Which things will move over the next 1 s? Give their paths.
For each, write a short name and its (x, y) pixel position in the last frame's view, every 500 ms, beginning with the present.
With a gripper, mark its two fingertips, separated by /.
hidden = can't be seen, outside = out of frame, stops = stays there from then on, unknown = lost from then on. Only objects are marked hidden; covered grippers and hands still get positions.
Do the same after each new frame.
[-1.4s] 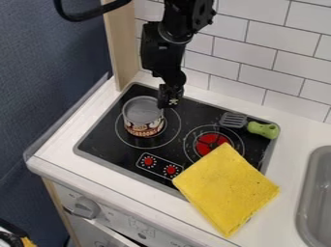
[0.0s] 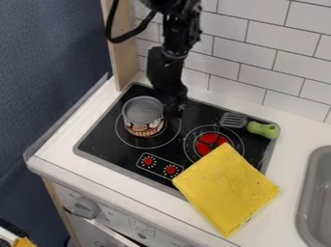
mushroom can: (143, 117) (119, 123) (95, 134)
black robot gripper: (168, 118)/(175, 118) (143, 128)/(150, 127) (116, 135)/(124, 133)

